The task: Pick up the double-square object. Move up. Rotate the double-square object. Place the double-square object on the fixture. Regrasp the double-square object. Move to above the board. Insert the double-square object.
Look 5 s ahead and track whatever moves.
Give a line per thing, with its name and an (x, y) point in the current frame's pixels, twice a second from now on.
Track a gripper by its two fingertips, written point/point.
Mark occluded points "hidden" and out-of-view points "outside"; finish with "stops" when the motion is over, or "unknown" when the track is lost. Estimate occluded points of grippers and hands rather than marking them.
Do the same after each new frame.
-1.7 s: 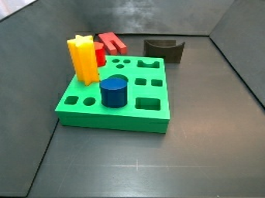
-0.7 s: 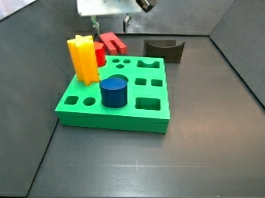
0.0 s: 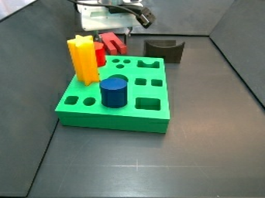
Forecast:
red double-square block: (113, 43) (112, 43) (112, 43) (112, 43) (112, 40) (112, 33) (114, 26) (117, 19) (120, 20) (124, 21) (127, 22)
gripper: (125, 45)/(104, 48) (125, 50)/(104, 53) (119, 50)/(110, 52) (120, 49)/(110, 51) (119, 49)/(110, 51) (120, 39)/(110, 41) (123, 27)/(113, 28) (124, 26)/(113, 26) (123, 27)/(113, 26) (123, 28)/(114, 25) (121, 28)/(115, 25)

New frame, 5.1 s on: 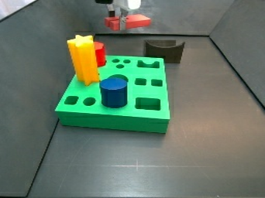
red double-square block: (128, 22) (131, 24) (131, 25) (130, 26) (127, 28) (124, 30) (119, 31) (116, 32) (116, 44) (117, 51) (117, 52)
gripper: (121, 28)/(116, 25) (119, 28)/(117, 25) (117, 28)/(119, 25) (116, 28)/(121, 25) (114, 28)/(122, 25) (113, 27)/(123, 26) (113, 27)/(123, 26) (112, 28)/(123, 28) (113, 40)/(123, 40) (114, 50)/(123, 50) (108, 45)/(130, 45)

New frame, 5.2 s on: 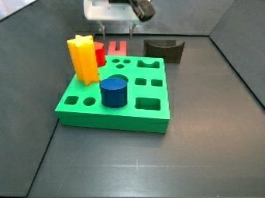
gripper: (107, 39)/(130, 39) (106, 25)/(130, 25) (106, 27)/(129, 25) (108, 29)/(126, 24) (111, 30)/(124, 23) (115, 31)/(120, 22) (119, 31)/(116, 22) (123, 30)/(112, 23) (127, 29)/(109, 23) (129, 28)/(107, 25) (129, 27)/(106, 26)

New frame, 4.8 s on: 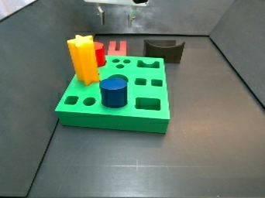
red double-square block: (117, 52) (117, 52) (117, 52) (117, 52) (116, 50) (115, 40) (114, 26) (117, 17) (125, 18) (135, 16) (149, 10)
gripper: (129, 27)/(106, 25) (129, 30)/(106, 29) (129, 42)/(106, 41) (129, 51)/(107, 49) (124, 48)/(114, 47) (124, 37)/(113, 36) (124, 23)/(113, 23) (123, 7)/(111, 6) (129, 9)/(117, 10) (143, 19)/(130, 19) (156, 24)/(144, 24)

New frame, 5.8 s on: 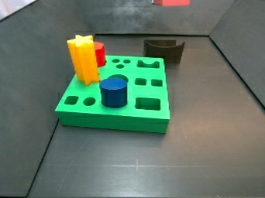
red double-square block: (171, 0) (169, 8) (168, 17) (166, 27) (166, 43) stops
gripper: (172, 3)/(159, 4) (172, 3)/(160, 2) (170, 19)/(158, 19) (168, 39)/(157, 39) (168, 49)/(158, 49) (176, 45)/(153, 45) (180, 27)/(155, 27) (184, 17)/(158, 16) outside outside outside

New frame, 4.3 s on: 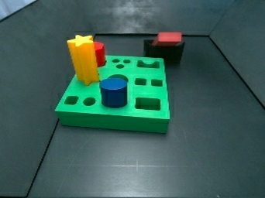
red double-square block: (165, 43) (165, 43) (165, 43) (165, 43) (165, 43) (165, 43) (165, 43) (166, 38) (169, 24) (172, 11) (175, 4)
gripper: outside outside outside outside outside outside (185, 18)/(157, 18) (181, 39)/(155, 39) (177, 30)/(165, 29) (181, 6)/(169, 4) outside

